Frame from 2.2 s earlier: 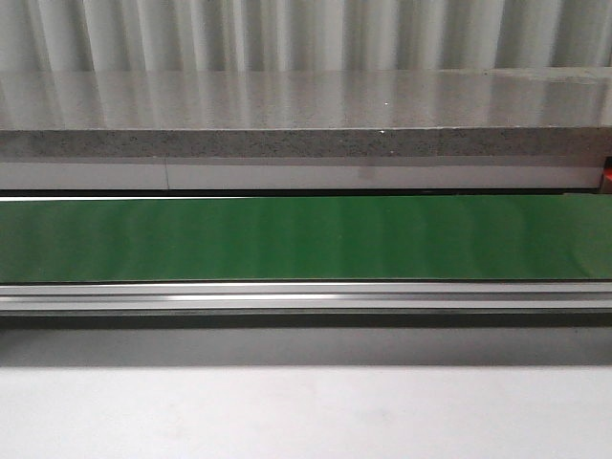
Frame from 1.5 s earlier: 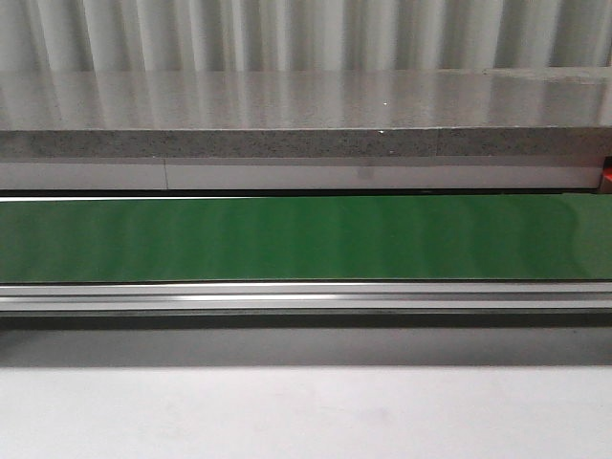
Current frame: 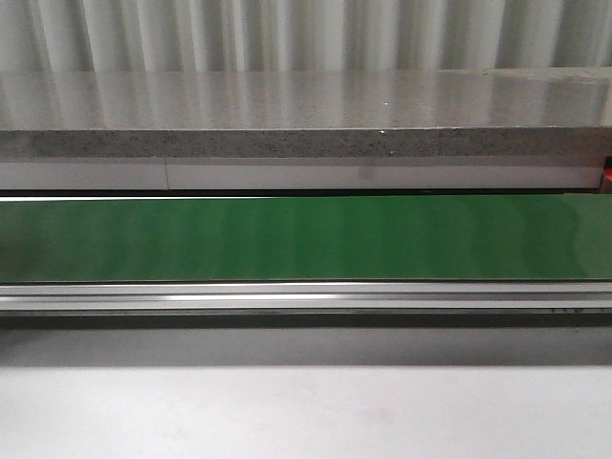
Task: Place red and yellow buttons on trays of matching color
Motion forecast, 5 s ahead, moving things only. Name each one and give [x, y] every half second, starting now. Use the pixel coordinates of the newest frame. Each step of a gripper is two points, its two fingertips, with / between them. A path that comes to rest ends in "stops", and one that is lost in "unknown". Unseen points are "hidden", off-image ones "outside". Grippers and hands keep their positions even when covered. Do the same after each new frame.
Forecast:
red mushroom push button: hidden hidden [6, 207] [33, 204] [66, 201] [107, 201] [145, 200] [182, 200] [221, 200] [259, 200] [298, 200]

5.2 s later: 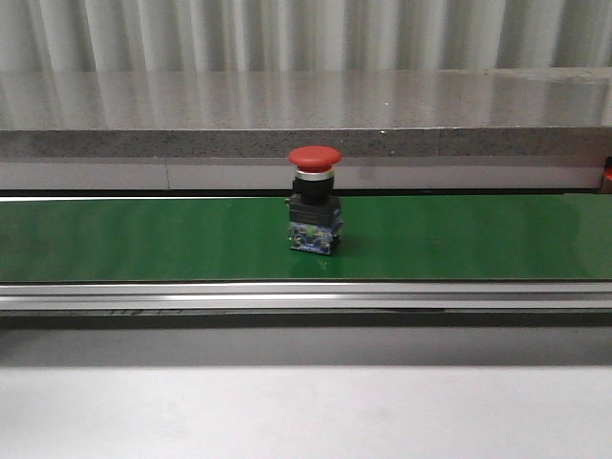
red mushroom push button: [315, 200] [353, 199] [392, 199] [430, 199] [468, 199] [509, 198] [549, 198] [580, 190] [595, 168] hidden hidden
yellow mushroom push button: hidden hidden [20, 203] [52, 201] [86, 201] [124, 201] [162, 200] [200, 200] [238, 200] [275, 199] [313, 199]
robot's right gripper: outside outside outside outside outside outside outside [561, 173]/outside [573, 149]/outside outside outside

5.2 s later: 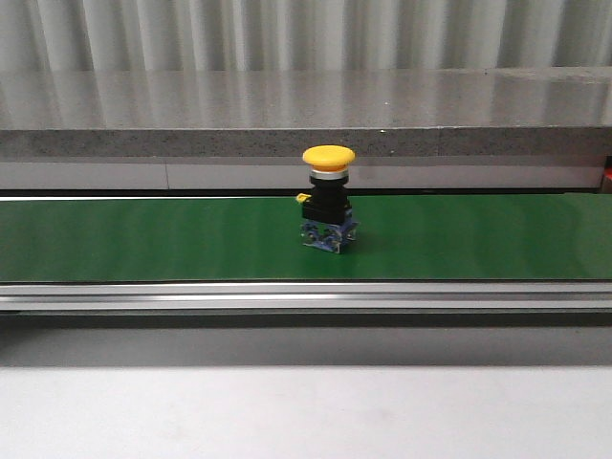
yellow mushroom push button: [328, 199] [367, 198] [406, 198] [447, 197] [485, 197] [524, 197] [560, 194] hidden hidden hidden hidden
robot's right gripper: outside outside outside outside [528, 159]/[597, 160] [492, 178]/[546, 176] [531, 172]/[568, 173] outside outside stops

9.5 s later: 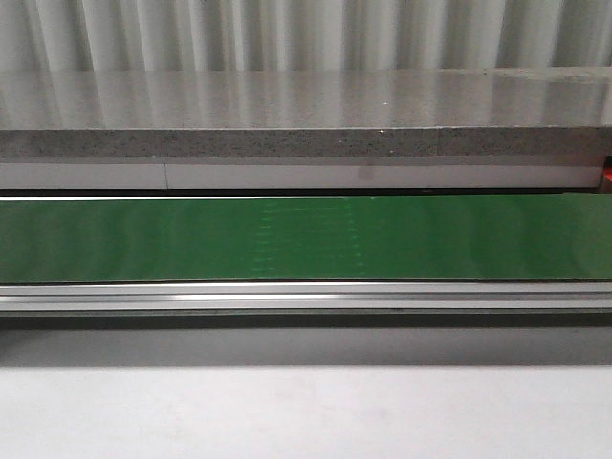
red mushroom push button: hidden hidden hidden hidden hidden hidden hidden hidden hidden [4, 222] [14, 215]

